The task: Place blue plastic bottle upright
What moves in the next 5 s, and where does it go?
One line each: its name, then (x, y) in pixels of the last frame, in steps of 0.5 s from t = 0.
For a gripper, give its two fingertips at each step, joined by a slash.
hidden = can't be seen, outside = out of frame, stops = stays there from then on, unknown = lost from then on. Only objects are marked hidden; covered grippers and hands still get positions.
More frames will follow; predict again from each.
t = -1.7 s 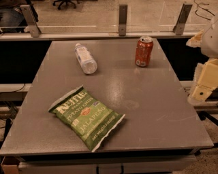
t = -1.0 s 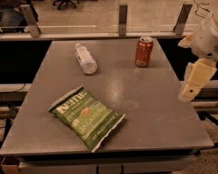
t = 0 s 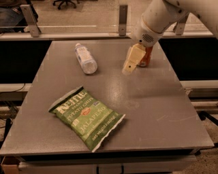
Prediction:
clear plastic bottle with blue label: (86, 59) (86, 59) (86, 59) (86, 59) (86, 59) (86, 59) (86, 59) (87, 58) (90, 56) (89, 51) (88, 46)
robot gripper with yellow fingers: (126, 73)/(129, 35) (117, 68)/(122, 33) (102, 65)/(110, 34) (86, 62)/(98, 35) (73, 59)/(91, 36) (67, 59)/(91, 39) (67, 61)/(93, 43) (73, 61)/(94, 48) (79, 58)/(91, 49) (77, 53)/(89, 45) (75, 48)/(84, 39)

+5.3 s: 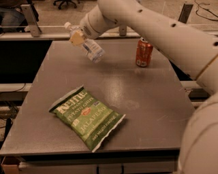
clear plastic bottle with blue label: (86, 43) (89, 39) (94, 37) (94, 38) (96, 39) (110, 41) (123, 42) (133, 47) (139, 51) (143, 57) (146, 61)
robot gripper with yellow fingers: (73, 44)/(81, 35) (76, 39)/(83, 30) (83, 37)/(88, 27) (82, 38)/(88, 27) (84, 39)/(90, 28) (99, 40)/(105, 29) (114, 41)/(120, 29) (125, 46)/(131, 34) (133, 52)/(138, 38) (137, 58)/(142, 44) (142, 62)/(146, 48)

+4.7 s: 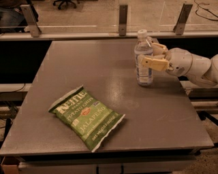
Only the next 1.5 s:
clear plastic bottle with blue label: (144, 59) (147, 62) (148, 63) (147, 64)
robot gripper with yellow fingers: (139, 59)/(144, 46) (143, 64)/(148, 49) (149, 72)/(152, 49) (156, 82)/(157, 46)

